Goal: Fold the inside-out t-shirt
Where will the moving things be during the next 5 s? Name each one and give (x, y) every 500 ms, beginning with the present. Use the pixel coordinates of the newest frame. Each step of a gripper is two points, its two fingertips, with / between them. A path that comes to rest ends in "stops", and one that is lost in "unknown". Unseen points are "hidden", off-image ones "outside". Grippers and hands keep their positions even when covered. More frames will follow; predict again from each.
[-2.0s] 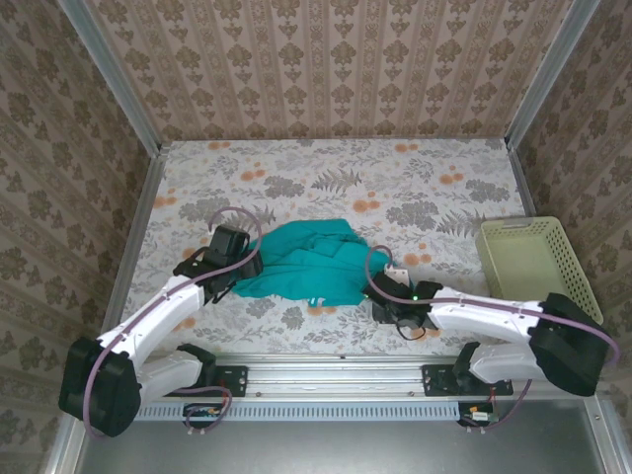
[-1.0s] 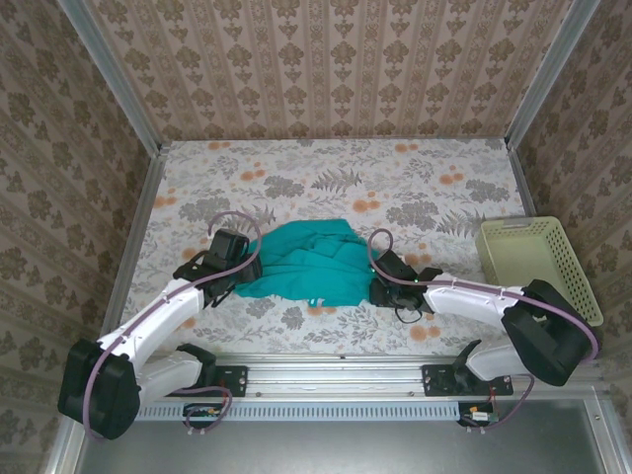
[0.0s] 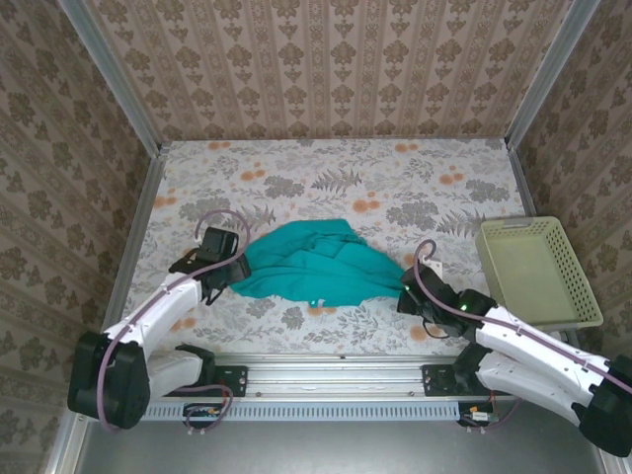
teal t-shirt: (316, 266) (324, 272) (323, 272) (322, 271) (331, 277) (338, 281) (339, 281) (341, 245) (337, 251) (333, 265) (333, 265)
robot's left gripper: (215, 275)/(239, 266) (229, 278)/(237, 276) (235, 272)/(235, 272) (238, 269)/(238, 269) (231, 231)/(239, 228) (265, 303)/(286, 303) (270, 296)/(270, 296) (227, 190)/(227, 190) (248, 241)/(248, 241) (235, 241)/(255, 232) (249, 258)/(263, 253)
robot's right gripper: (407, 293)/(408, 293) (413, 312)/(415, 312) (398, 298)/(412, 301) (388, 302)/(389, 302) (420, 238)/(421, 238) (414, 259)/(415, 259) (424, 260)/(425, 260) (454, 222)/(455, 222) (428, 265)/(428, 265) (421, 251)/(422, 251) (425, 251)/(426, 251)

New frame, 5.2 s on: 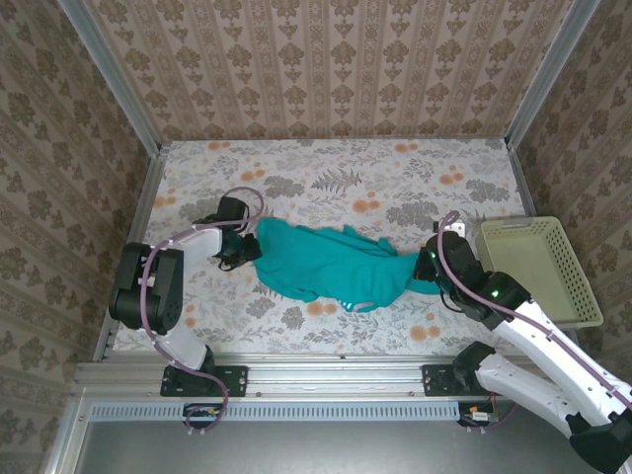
teal t-shirt: (333, 265) (335, 265) (338, 245) (344, 211) (352, 228) (340, 209) (332, 164) (331, 156) (347, 242) stops
robot's left gripper: (250, 258)/(257, 256) (265, 253)/(275, 250) (266, 246)/(266, 246) (184, 161)/(184, 161) (220, 172)/(220, 172) (227, 200)/(227, 200) (206, 96)/(206, 96) (208, 173)/(208, 173) (247, 285)/(247, 285) (221, 284)/(237, 275) (259, 204)/(290, 201)
robot's right gripper: (426, 250)/(427, 250) (428, 250)/(429, 250) (432, 250)/(433, 250) (495, 190)/(496, 190) (475, 163)/(476, 163) (437, 191)/(439, 191) (458, 66)/(459, 66) (438, 168)/(439, 168) (424, 285)/(424, 286) (435, 279)/(448, 291) (405, 246)/(423, 254)

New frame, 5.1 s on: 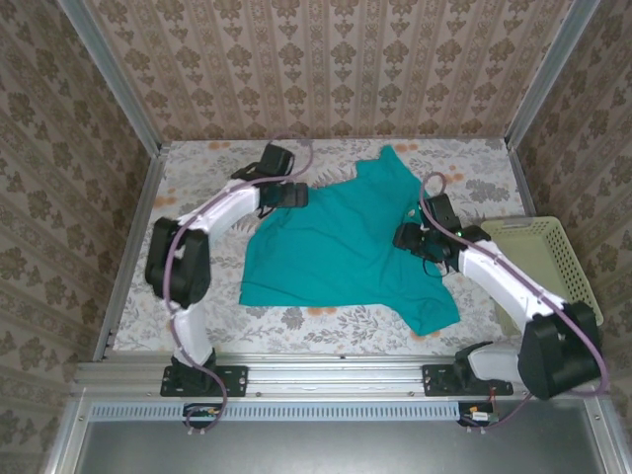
teal t-shirt: (350, 245) (350, 245) (332, 250) (331, 255) (331, 258) (334, 264) (336, 273) (332, 275) (322, 277) (317, 279) (317, 282)
robot's left gripper: (268, 198)/(299, 197) (289, 190)/(305, 192) (269, 200)/(272, 200) (252, 205)/(269, 203) (270, 197)/(282, 196) (260, 199)/(262, 199) (280, 197)/(295, 196) (286, 204)/(291, 204) (261, 207)/(262, 207) (260, 214)/(260, 214) (262, 228)/(262, 228)
robot's right gripper: (400, 239)/(420, 246) (387, 213)/(405, 219) (394, 235)/(405, 239) (398, 244)/(411, 248) (366, 198)/(381, 202) (385, 222)/(398, 226) (395, 243)/(408, 247) (392, 244)/(405, 248) (390, 246)/(399, 249) (375, 217)/(393, 218) (343, 191)/(362, 192)

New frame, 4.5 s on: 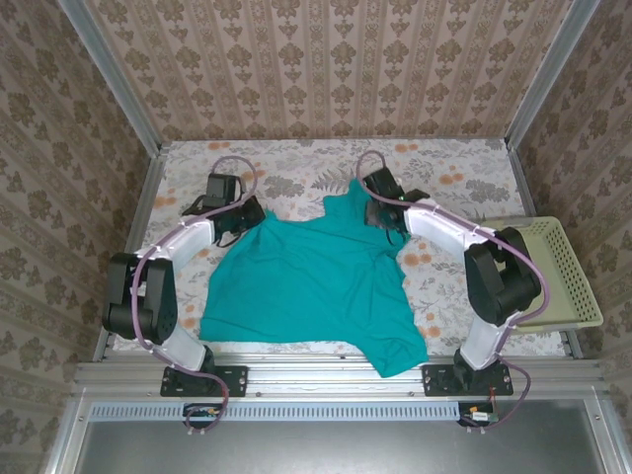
teal t-shirt: (317, 279) (317, 282) (317, 275) (322, 286) (328, 298) (330, 303) stops
robot's left gripper: (260, 214)/(261, 214) (262, 228)/(262, 228) (253, 204)/(253, 204) (248, 290)/(260, 286) (264, 272)/(299, 277) (229, 278)/(251, 276) (244, 269)/(271, 270) (221, 276)/(233, 272) (237, 275)/(257, 273) (240, 277)/(246, 276) (240, 242)/(240, 242)
robot's right gripper: (374, 216)/(392, 217) (343, 191)/(362, 192) (362, 178)/(363, 178) (394, 269)/(395, 269) (396, 278)/(397, 278) (412, 274)/(413, 274) (412, 273)/(413, 273) (430, 275)/(431, 275) (430, 274)/(431, 274) (430, 274)/(431, 274) (432, 261)/(433, 261)

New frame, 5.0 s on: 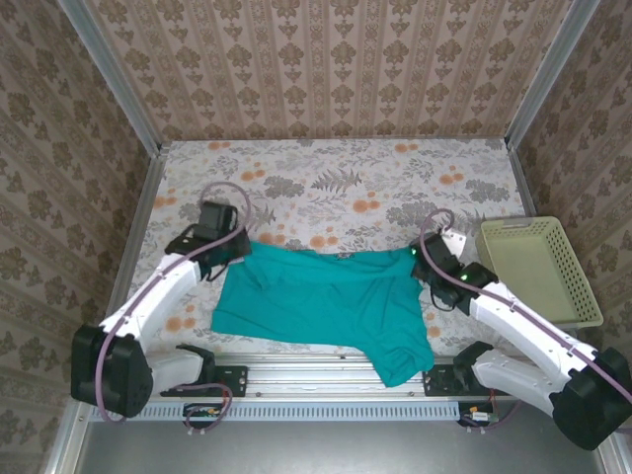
teal t-shirt: (332, 303) (330, 295) (328, 287) (330, 290) (331, 292) (332, 281) (352, 245) (365, 235) (363, 259) (362, 265) (362, 254)
robot's left gripper: (240, 244)/(240, 244) (222, 199)/(222, 199) (240, 210)/(240, 210) (234, 267)/(234, 267) (234, 269)/(234, 269) (228, 240)/(228, 240) (198, 186)/(198, 186) (211, 182)/(211, 182) (253, 228)/(261, 225) (256, 236)/(280, 232) (258, 227)/(267, 226)
robot's right gripper: (432, 262)/(433, 262) (435, 223)/(436, 224) (414, 212)/(415, 212) (417, 278)/(433, 283) (425, 266)/(439, 272) (432, 225)/(433, 226) (507, 153)/(508, 153) (508, 166)/(509, 167) (457, 212)/(457, 212) stops

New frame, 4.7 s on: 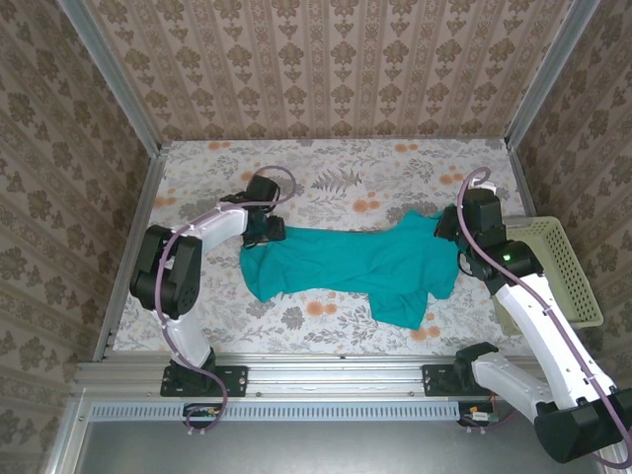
teal t-shirt: (362, 265) (362, 246) (361, 228) (365, 218) (378, 247) (349, 274) (337, 254) (330, 248) (329, 259) stops
robot's left gripper: (258, 237)/(277, 234) (261, 230)/(268, 229) (257, 213)/(257, 213) (181, 174)/(181, 174) (181, 173)/(181, 173) (235, 201)/(235, 201) (232, 186)/(232, 186) (221, 196)/(221, 196) (219, 219)/(219, 219) (213, 249)/(224, 239) (229, 215)/(245, 205)
robot's right gripper: (453, 212)/(453, 212) (453, 214)/(454, 214) (458, 210)/(459, 211) (539, 159)/(540, 159) (586, 129)/(587, 129) (426, 142)/(427, 142) (402, 140)/(402, 140) (401, 162)/(401, 163) (412, 214)/(413, 214) (413, 235)/(429, 240) (390, 196)/(407, 202)

